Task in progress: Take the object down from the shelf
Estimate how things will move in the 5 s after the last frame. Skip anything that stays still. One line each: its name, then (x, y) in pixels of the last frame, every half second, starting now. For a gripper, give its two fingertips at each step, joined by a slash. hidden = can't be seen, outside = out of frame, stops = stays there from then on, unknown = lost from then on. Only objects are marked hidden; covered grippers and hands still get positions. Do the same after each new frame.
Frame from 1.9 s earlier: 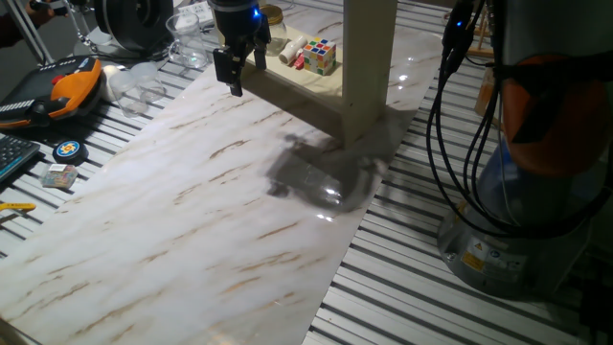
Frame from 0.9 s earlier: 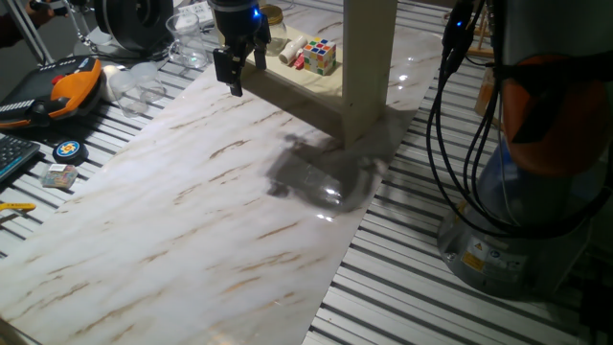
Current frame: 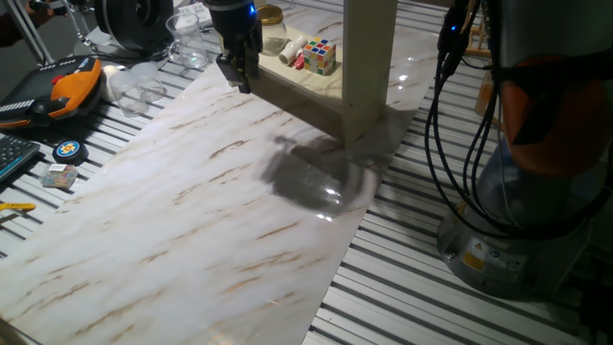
gripper: (244, 90)/(254, 76) (248, 86)/(251, 82) (251, 84)/(251, 84) (259, 84)/(259, 84) (268, 75)/(268, 75) (277, 61)/(277, 61) (286, 58)/(286, 58) (294, 54)/(294, 54) (298, 50)/(298, 50) (304, 51)/(304, 51) (304, 51)/(304, 51)

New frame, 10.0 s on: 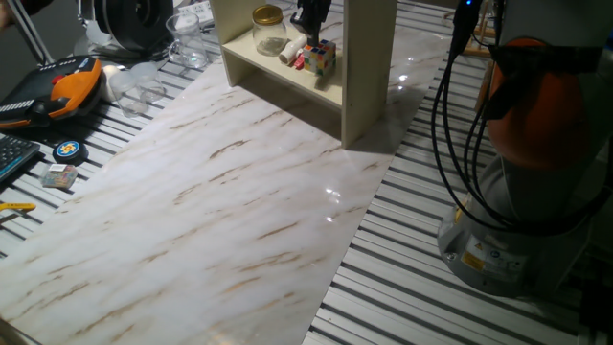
gripper: (311, 45)/(311, 45) (309, 44)/(309, 44) (309, 44)/(309, 44) (310, 44)/(310, 44) (312, 42)/(312, 42) (310, 41)/(314, 38) (307, 42)/(319, 32) (305, 41)/(325, 22) (308, 43)/(324, 27) stops

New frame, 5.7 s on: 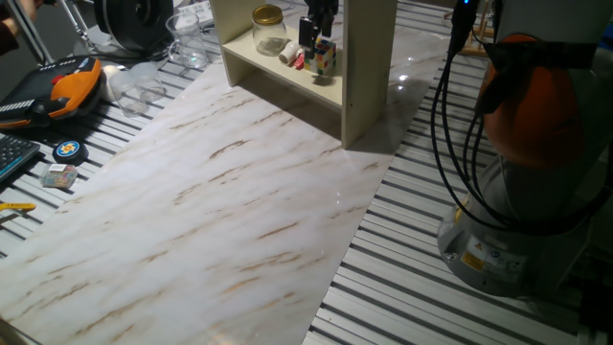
Rubik's cube: (319, 57) (319, 57) (320, 57) (320, 56) (317, 53) (312, 49) (309, 49) (306, 54) (305, 59) (303, 64) (303, 65)
gripper: (308, 57)/(325, 37) (309, 59)/(323, 42) (311, 58)/(321, 46) (311, 58)/(321, 46) (309, 53)/(319, 41) (303, 49)/(314, 37) (298, 49)/(310, 37) (296, 54)/(309, 42) (293, 61)/(307, 49) stops

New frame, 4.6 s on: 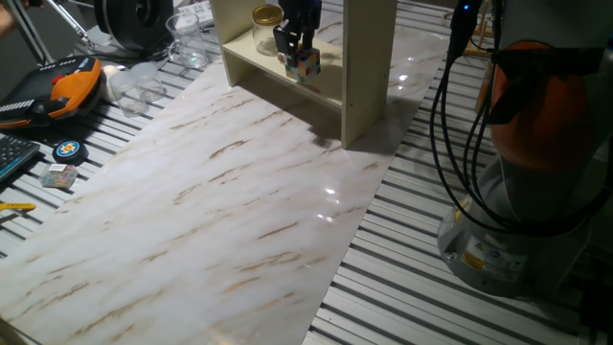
Rubik's cube: (303, 65) (303, 65) (303, 66) (292, 72) (282, 78) (274, 87) (267, 99) (260, 110) (259, 120) (259, 128) (259, 129)
gripper: (292, 64)/(305, 52) (293, 64)/(305, 52) (292, 64)/(305, 53) (285, 64)/(299, 53) (273, 74)/(288, 62) (260, 84)/(276, 71) (254, 97)/(270, 84) (248, 108)/(265, 95) (245, 121)/(262, 108) (246, 128)/(264, 115) (247, 128)/(264, 116)

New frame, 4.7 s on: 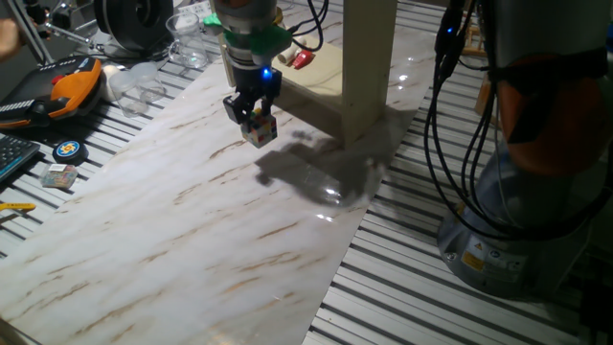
Rubik's cube: (259, 129) (259, 129) (257, 132) (251, 141) (247, 150) (245, 158) (245, 161) (246, 163) stops
gripper: (246, 128)/(264, 116) (247, 128)/(263, 115) (247, 128)/(263, 115) (239, 138)/(256, 125) (234, 149)/(251, 136) (232, 156)/(249, 142) (232, 159)/(249, 146) (233, 161)/(250, 148) stops

